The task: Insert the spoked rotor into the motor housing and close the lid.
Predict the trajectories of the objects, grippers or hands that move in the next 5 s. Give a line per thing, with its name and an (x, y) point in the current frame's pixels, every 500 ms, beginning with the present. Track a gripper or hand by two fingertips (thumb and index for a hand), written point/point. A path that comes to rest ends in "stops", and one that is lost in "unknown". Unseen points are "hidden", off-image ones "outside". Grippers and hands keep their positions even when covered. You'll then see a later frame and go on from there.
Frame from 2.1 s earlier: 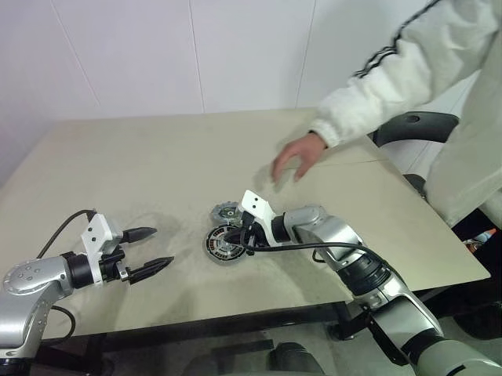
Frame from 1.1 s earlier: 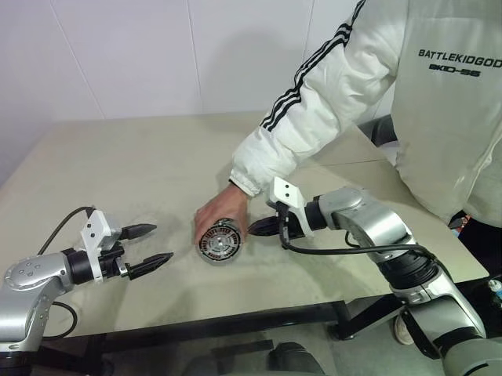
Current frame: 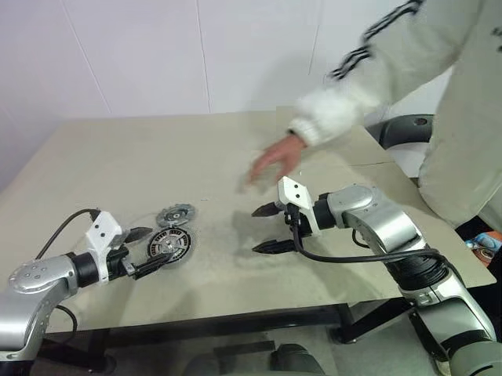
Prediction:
round motor housing with rotor: (169, 247) (169, 247) (169, 247) (176, 245) (186, 244) (200, 240) (208, 241) stops
grey round motor lid: (176, 215) (174, 215) (174, 215) (183, 215) (193, 214) (210, 212) (219, 212) (224, 211) stops
left gripper: (153, 230)/(173, 255) (155, 233)/(177, 257) (173, 244)/(187, 274) (179, 244)/(191, 267) (187, 247)/(195, 260) (201, 245)/(209, 257) (207, 241)/(219, 260) (203, 236)/(219, 264) (172, 228)/(187, 258) (155, 229)/(172, 258) (150, 236)/(168, 265)
right gripper: (251, 215)/(252, 250) (256, 212)/(254, 245) (257, 211)/(255, 245) (259, 210)/(256, 243) (260, 208)/(258, 241) (266, 208)/(263, 240) (271, 210)/(268, 241) (273, 211)/(270, 242) (263, 213)/(263, 246) (236, 223)/(251, 258) (222, 220)/(243, 255)
human hand: (278, 180)/(249, 183) (463, 196)/(460, 192) (476, 210)/(471, 205) outside outside outside outside outside outside outside outside

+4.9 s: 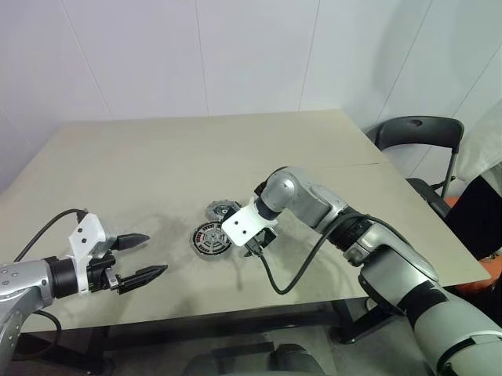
round motor housing with rotor: (213, 241) (208, 241) (216, 234) (238, 234) (224, 241) (220, 243) stops
grey round motor lid: (224, 211) (220, 211) hidden hidden hidden (255, 228) stops
left gripper: (150, 237)/(168, 266) (149, 233)/(168, 262) (149, 231)/(169, 260) (150, 230)/(169, 259) (149, 229)/(168, 257) (149, 229)/(169, 257) (150, 228)/(170, 255) stops
right gripper: (222, 220)/(244, 256) (220, 221)/(237, 249) (221, 227)/(230, 243) (240, 233)/(245, 246) (237, 233)/(237, 257) (259, 211)/(248, 231) (276, 223)/(263, 223) (276, 234)/(262, 226) (272, 243)/(258, 230) (268, 245)/(254, 230) (264, 243)/(248, 226)

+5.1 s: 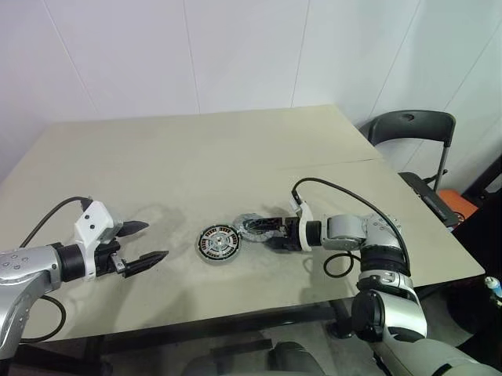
grey round motor lid: (253, 227) (250, 222) (246, 213) (247, 217) (242, 208) (215, 233) (214, 235) (215, 235) (215, 237) (217, 241) (221, 245)
left gripper: (149, 225)/(169, 252) (147, 223)/(166, 251) (137, 222)/(158, 248) (133, 222)/(154, 249) (130, 222)/(152, 248) (126, 217)/(150, 244) (123, 223)/(146, 250) (125, 230)/(148, 253) (127, 230)/(151, 252) stops
right gripper: (263, 242)/(247, 226) (263, 233)/(246, 214) (252, 217)/(241, 199) (246, 223)/(232, 205) (239, 215)/(227, 196) (220, 204)/(212, 190) (226, 199)/(209, 208) (222, 210)/(208, 232) (221, 218)/(211, 244) (222, 223)/(213, 249) (225, 227)/(218, 256)
human hand: outside outside outside outside outside outside outside (272, 174)/(265, 169) (219, 210)/(212, 208) (206, 221)/(198, 227) (212, 220)/(203, 225)

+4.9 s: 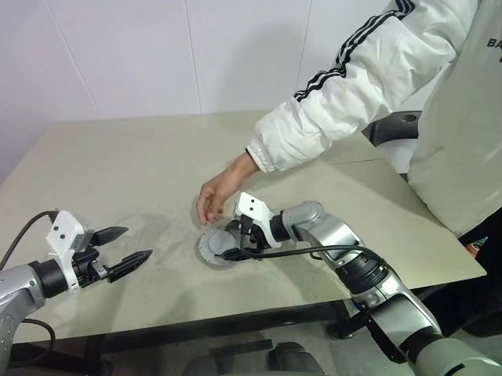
grey round motor lid: (220, 245) (222, 242) (223, 240) (226, 234) (242, 230) (258, 226) (266, 231) (265, 235) (265, 240) (262, 238) (259, 234)
left gripper: (129, 229)/(153, 251) (130, 229)/(154, 251) (131, 229)/(154, 251) (132, 229)/(155, 251) (131, 227)/(155, 249) (131, 225)/(154, 248) (132, 224)/(155, 247) (134, 224)/(157, 248) (137, 224)/(159, 248) stops
right gripper: (224, 227)/(217, 256) (229, 226)/(223, 257) (234, 225)/(229, 258) (237, 223)/(233, 258) (255, 215)/(251, 248) (272, 206)/(268, 237) (288, 220)/(283, 244) (287, 236)/(279, 246) (286, 253)/(275, 248) (278, 254)/(264, 242) (269, 245)/(253, 230)
human hand: (212, 219)/(203, 224) (215, 226)/(202, 231) (218, 234)/(201, 238) (216, 229)/(203, 237) (246, 225)/(233, 229) (276, 222)/(262, 220) (321, 227)/(306, 220) (393, 225)/(371, 213) (464, 224)/(437, 207) outside outside

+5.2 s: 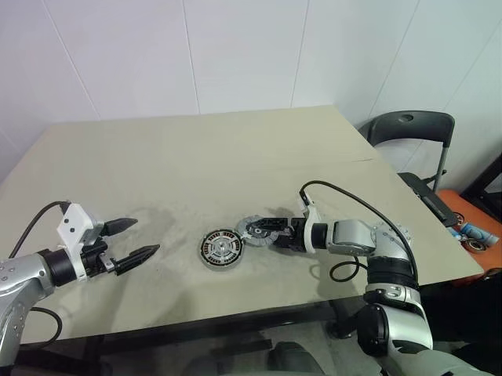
grey round motor lid: (257, 231) (254, 223) (240, 226) (220, 246) stops
left gripper: (138, 220)/(160, 245) (137, 224)/(159, 248) (135, 221)/(158, 246) (134, 219)/(157, 244) (136, 224)/(158, 249) (140, 228)/(162, 252) (142, 232)/(163, 259) (144, 236)/(164, 265) (144, 241)/(163, 271) (142, 240)/(160, 270) (142, 237)/(161, 267)
right gripper: (266, 240)/(249, 224) (257, 230)/(242, 211) (241, 223)/(225, 214) (229, 219)/(214, 232) (226, 220)/(214, 247) (223, 224)/(213, 254) (222, 226)/(214, 255) stops

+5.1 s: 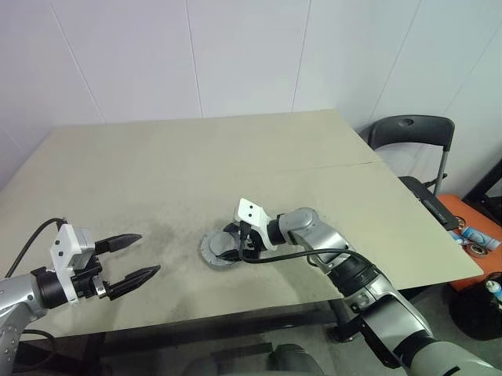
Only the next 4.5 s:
left gripper: (142, 236)/(161, 266) (142, 235)/(160, 264) (160, 237)/(172, 256) (187, 240)/(191, 243) (200, 236)/(203, 239) (205, 242)/(208, 245) stops
right gripper: (223, 230)/(217, 257) (223, 230)/(217, 257) (223, 230)/(218, 257) (223, 230)/(218, 257) (224, 230)/(218, 257) (224, 230)/(218, 257) (229, 227)/(222, 254) (258, 227)/(249, 235) (258, 237)/(246, 235) (249, 250)/(235, 240)

